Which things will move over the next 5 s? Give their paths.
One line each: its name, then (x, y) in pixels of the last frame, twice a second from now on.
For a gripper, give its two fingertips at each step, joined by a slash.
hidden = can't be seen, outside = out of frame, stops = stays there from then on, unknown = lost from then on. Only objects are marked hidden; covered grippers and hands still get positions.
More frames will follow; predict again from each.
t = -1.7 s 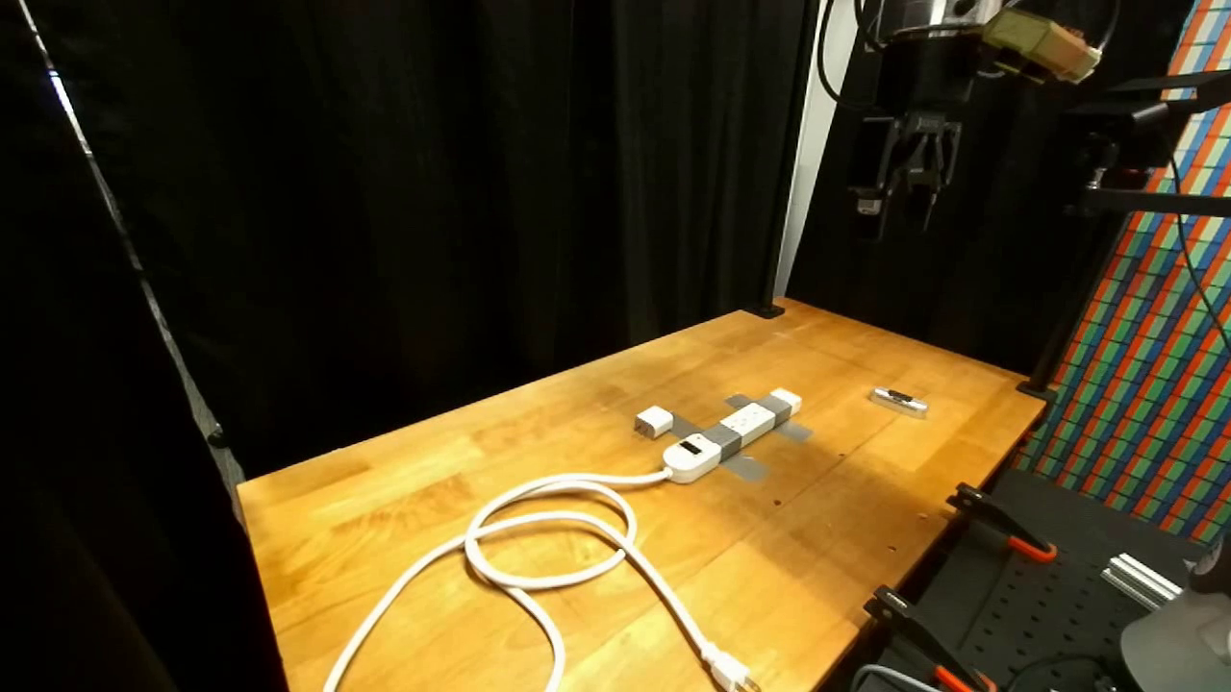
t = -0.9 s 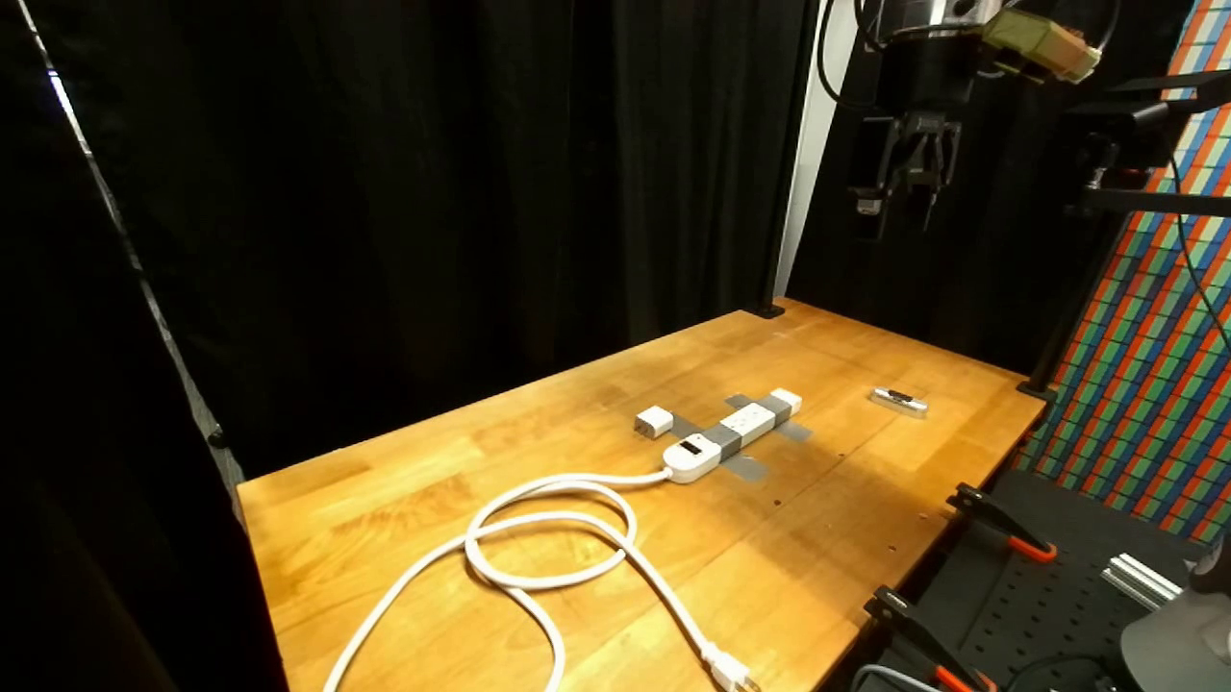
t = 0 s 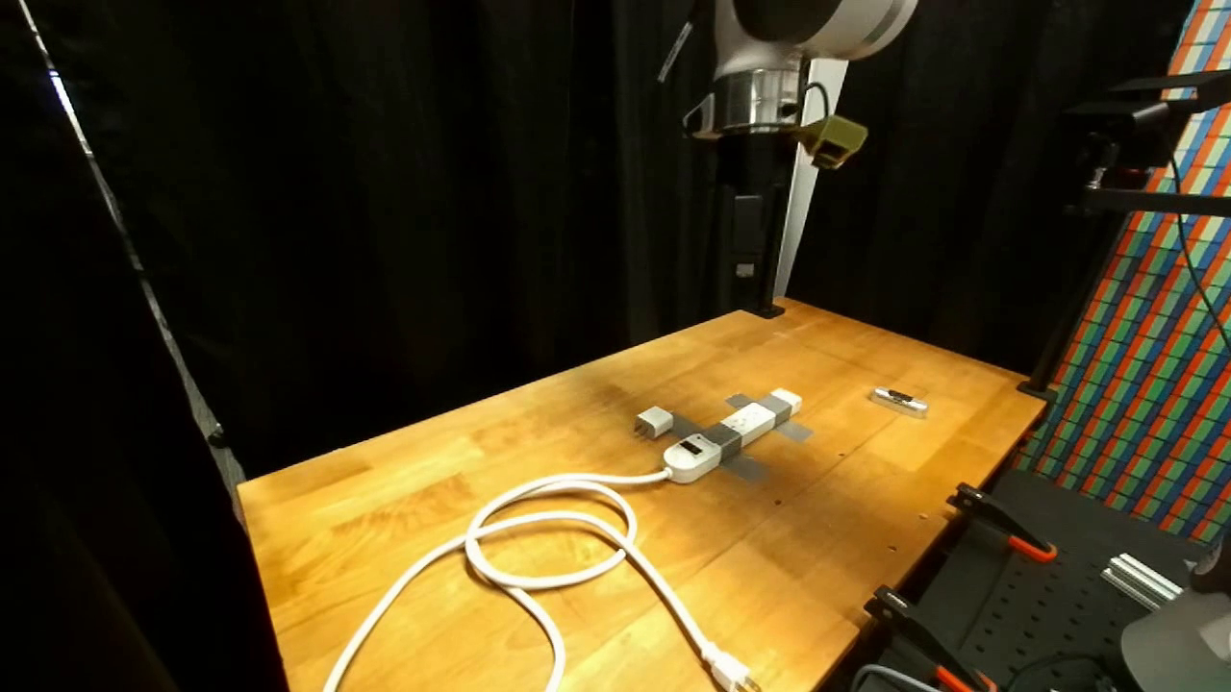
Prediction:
gripper: (747, 285)/(745, 298) (693, 342)/(713, 355) (692, 367)/(722, 377) (675, 356)/(714, 362) (672, 341)/(713, 342) (637, 357)/(670, 373) (634, 366)/(671, 394) (641, 408)/(678, 435) (640, 413)/(680, 434) (655, 411)/(694, 417) (647, 402)/(682, 401)

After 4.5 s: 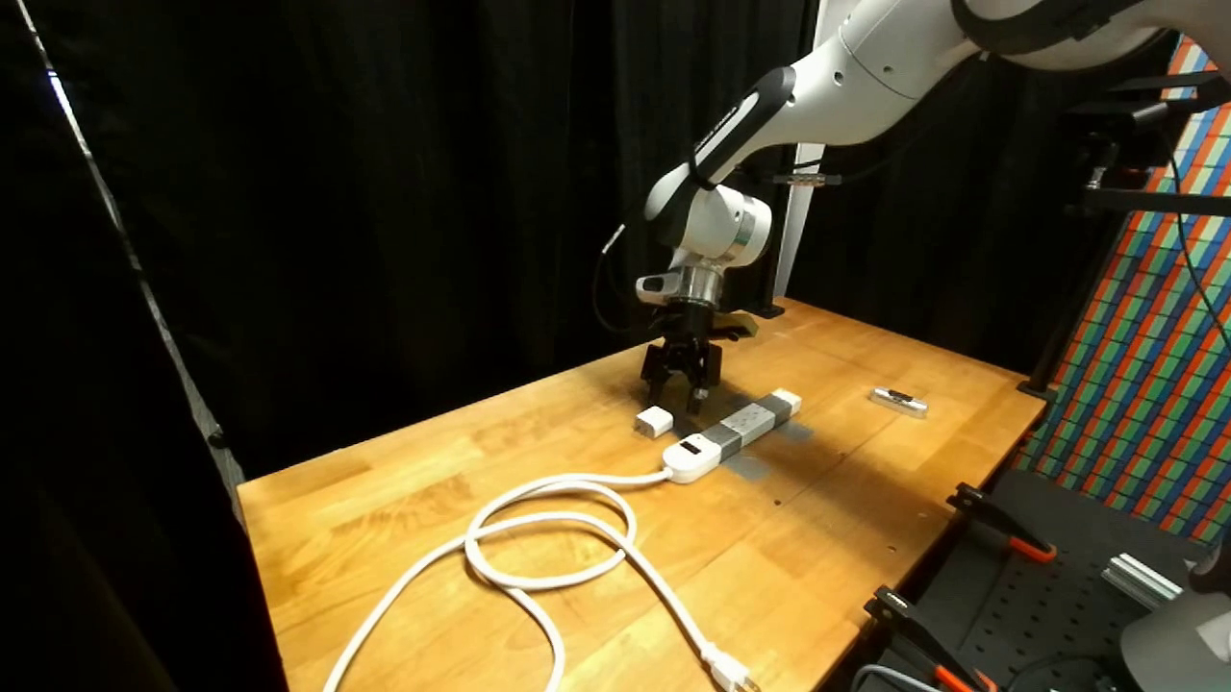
gripper: (656, 411)/(694, 416) (646, 401)/(680, 400) (634, 387)/(665, 399) (639, 397)/(672, 411) (645, 401)/(681, 416) (645, 407)/(683, 424) (642, 405)/(681, 424) (639, 408)/(679, 430) (635, 420)/(663, 438) (633, 422)/(656, 438) (627, 411)/(664, 438)

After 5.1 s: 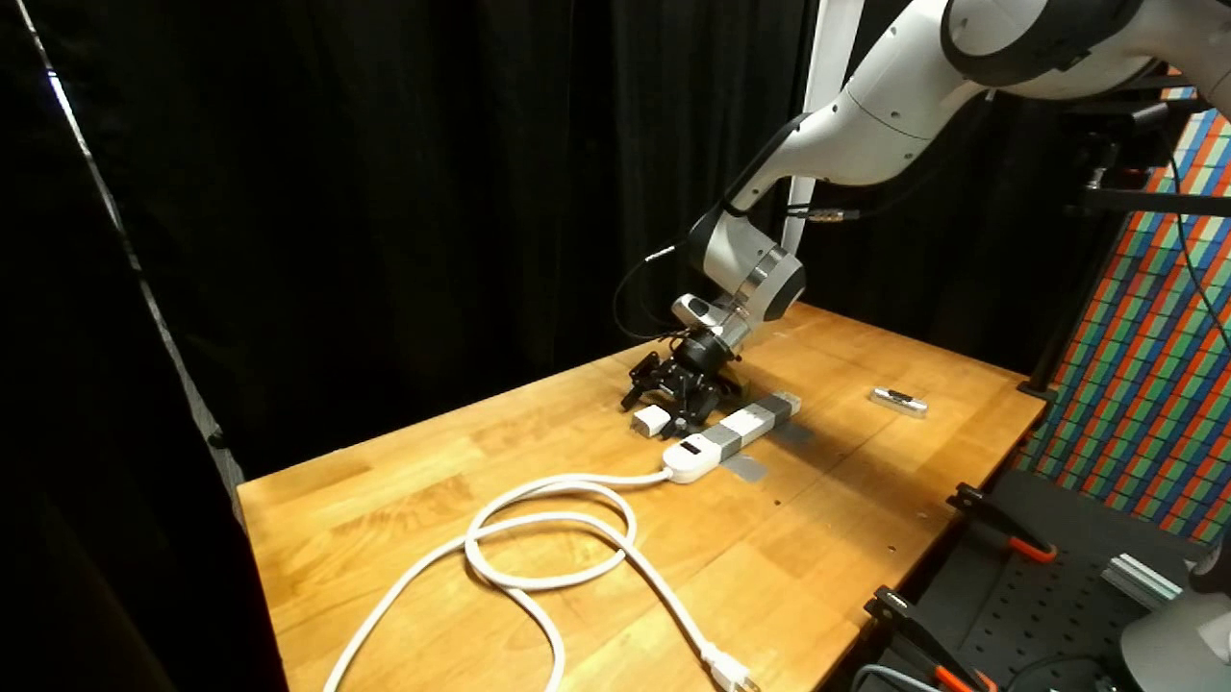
white plug adapter: (650, 421) (649, 419) (637, 414) (635, 413) (637, 392) (641, 366) (656, 337) (693, 323) (735, 348) (759, 377) (726, 355)
gripper: (627, 411)/(664, 438) (629, 404)/(665, 431) (635, 410)/(654, 425) (636, 409)/(653, 423) (636, 399)/(652, 412) (635, 364)/(651, 378) (658, 325)/(674, 341) (695, 306)/(711, 324) (739, 332)/(756, 351) (770, 363)/(789, 382) (730, 343)/(748, 363)

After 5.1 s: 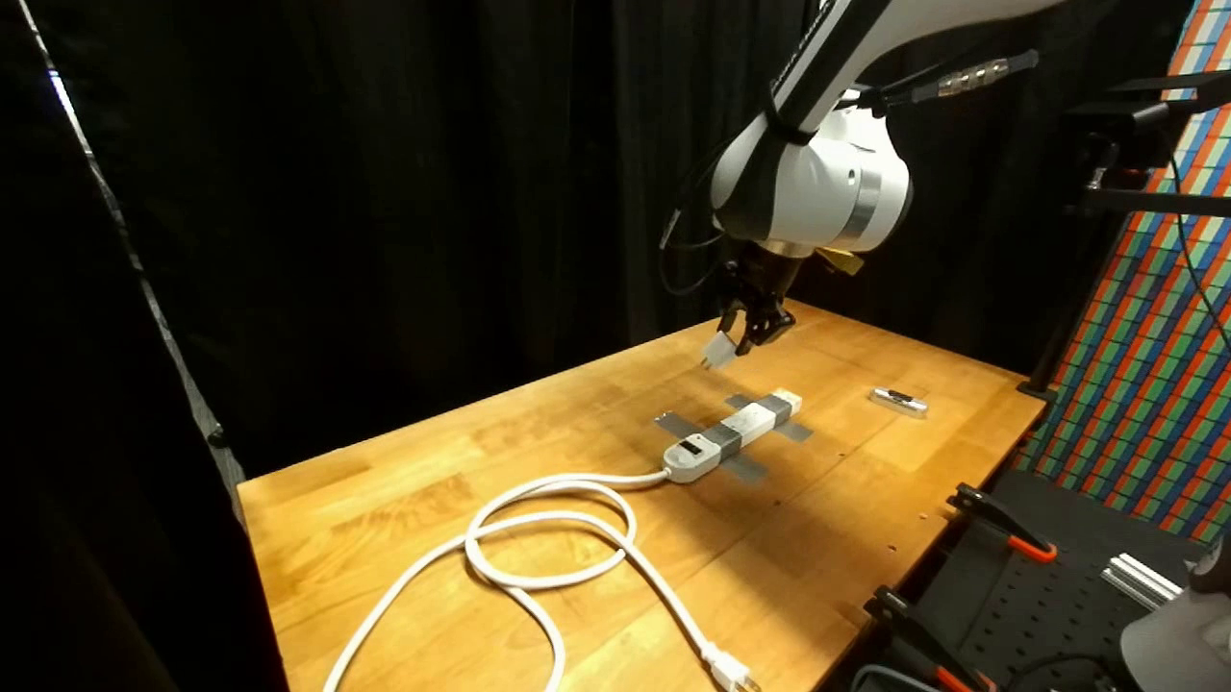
white plug adapter: (719, 350) (709, 302) (764, 306) (802, 323) (794, 346) (764, 361) (748, 359) (757, 356) (757, 364) (757, 377) (756, 389)
gripper: (724, 334)/(741, 354) (716, 283)/(729, 302) (766, 283)/(780, 299) (799, 300)/(819, 309) (790, 328)/(814, 331) (759, 346)/(785, 348) (743, 344)/(769, 350) (751, 338)/(776, 346) (755, 346)/(780, 355) (759, 361)/(784, 369) (748, 370)/(775, 380)

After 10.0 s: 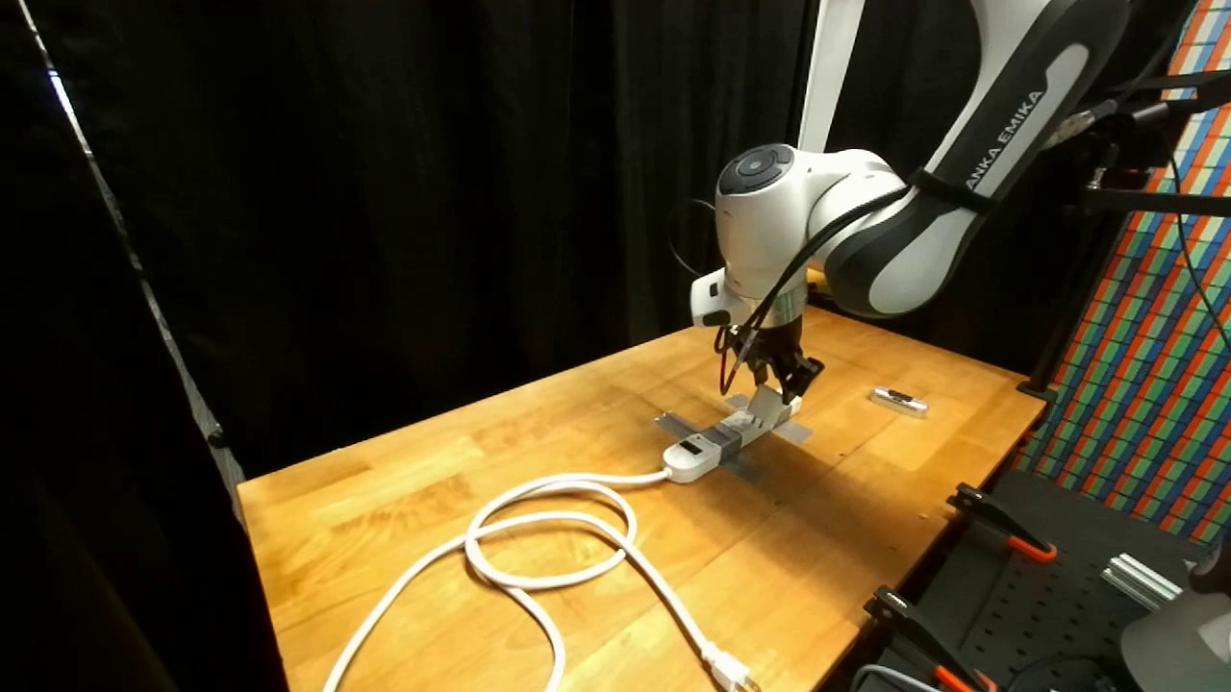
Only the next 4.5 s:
white plug adapter: (766, 406) (731, 366) (735, 352) (739, 351) (758, 351) (761, 362) (762, 372) (755, 381) stops
gripper: (760, 383)/(785, 398) (732, 343)/(753, 363) (738, 329)/(757, 350) (739, 331)/(758, 352) (760, 327)/(782, 346) (754, 335)/(781, 350) (751, 352)/(780, 362) (742, 359)/(772, 368) stops

